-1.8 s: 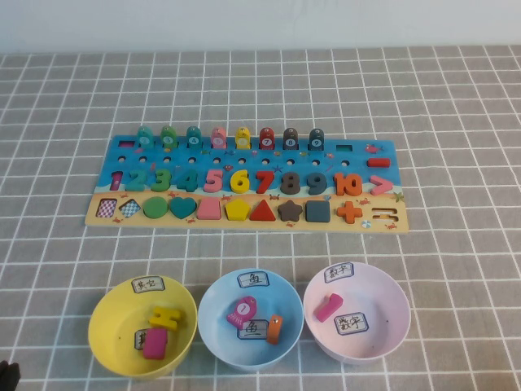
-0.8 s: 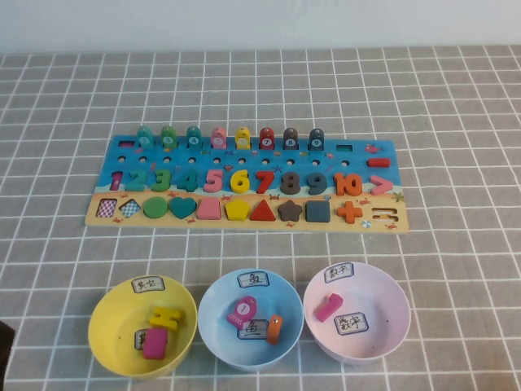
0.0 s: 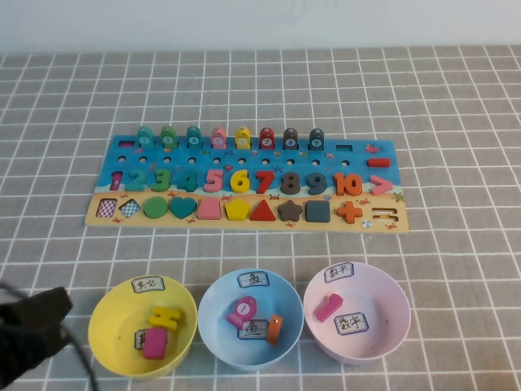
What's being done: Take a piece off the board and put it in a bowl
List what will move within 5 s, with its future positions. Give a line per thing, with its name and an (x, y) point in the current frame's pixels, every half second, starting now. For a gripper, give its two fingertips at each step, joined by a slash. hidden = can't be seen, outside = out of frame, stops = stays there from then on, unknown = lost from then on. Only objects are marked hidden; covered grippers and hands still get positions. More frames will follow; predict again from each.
robot's left gripper: (59, 300)/(59, 300) (79, 235)/(80, 235) (115, 160)/(115, 160) (142, 170)/(143, 170) (120, 177)/(142, 180) (119, 172)/(141, 175) (124, 183)/(145, 186) (126, 184)/(144, 186) (127, 186)/(140, 187) (128, 182)/(136, 183) (124, 179)/(139, 180)

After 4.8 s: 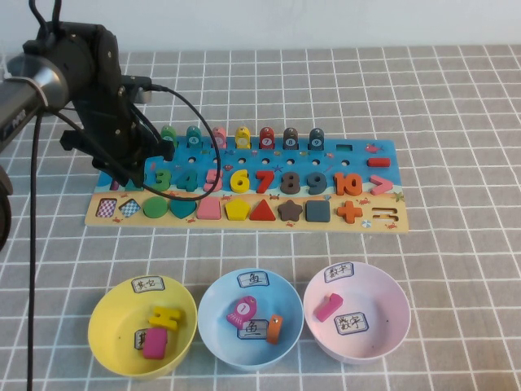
teal number 2 piece: (136, 180) (136, 180) (136, 180) (136, 180) (135, 179) (134, 178) (125, 163) (124, 182) (173, 236) hidden hidden
robot's left gripper: (127, 179)/(137, 180) (124, 176)/(141, 178) (125, 180)/(144, 182) (126, 183)/(144, 185) (127, 185)/(142, 186) (127, 180)/(141, 181) (127, 162)/(141, 163) (94, 181)/(111, 183) (212, 237)/(229, 246) (291, 289)/(307, 300) (307, 287)/(320, 300)

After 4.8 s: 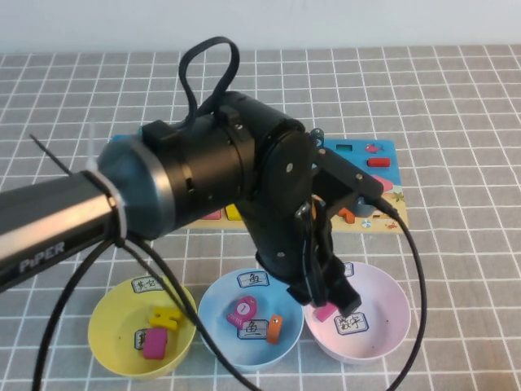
teal number 2 piece: hidden hidden hidden hidden hidden (334, 301) (339, 314) (345, 327) stops
pink bowl: (357, 312) (357, 312) (357, 312) (357, 312) (353, 300) stops
robot's left gripper: (303, 283)/(317, 297) (322, 285)/(336, 298) (333, 285)/(346, 298) (329, 292)/(343, 304) (320, 300)/(334, 310) (320, 301)/(335, 311) (329, 289)/(346, 299) (322, 286)/(339, 298) (327, 242)/(328, 242) (211, 227)/(212, 227) (144, 277)/(144, 277)

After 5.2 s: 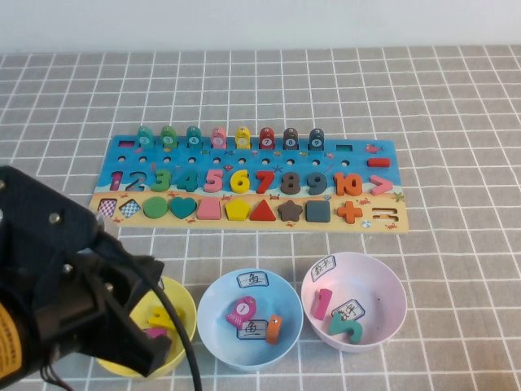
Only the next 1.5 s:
robot's left gripper: (151, 268)/(151, 269) (120, 248)/(120, 248) outside outside

